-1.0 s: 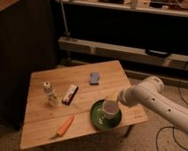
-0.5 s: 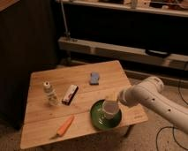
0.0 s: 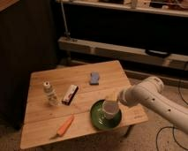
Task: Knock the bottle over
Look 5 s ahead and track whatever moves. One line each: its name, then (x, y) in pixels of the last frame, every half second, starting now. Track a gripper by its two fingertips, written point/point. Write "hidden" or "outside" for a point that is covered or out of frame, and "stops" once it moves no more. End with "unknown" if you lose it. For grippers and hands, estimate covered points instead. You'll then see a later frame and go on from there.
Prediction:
robot's right gripper: (126, 105)/(106, 100) (126, 105)/(106, 100) (126, 105)/(106, 100) (125, 101)/(105, 97) (117, 89)/(101, 88) (96, 89)/(93, 90) (83, 93)/(82, 93) (79, 84)/(78, 84) (75, 75)/(74, 75) (67, 76)/(66, 76) (56, 74)/(56, 74)

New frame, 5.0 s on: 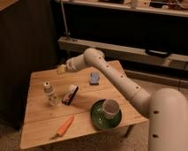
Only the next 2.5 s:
small clear plastic bottle: (51, 95) (51, 95) (51, 95) (53, 96) (55, 97) (57, 98)
robot's right gripper: (56, 74)/(56, 74) (52, 75)/(51, 75) (45, 76)/(44, 76) (43, 84)/(42, 84) (51, 86)/(50, 86) (62, 92)/(61, 93)

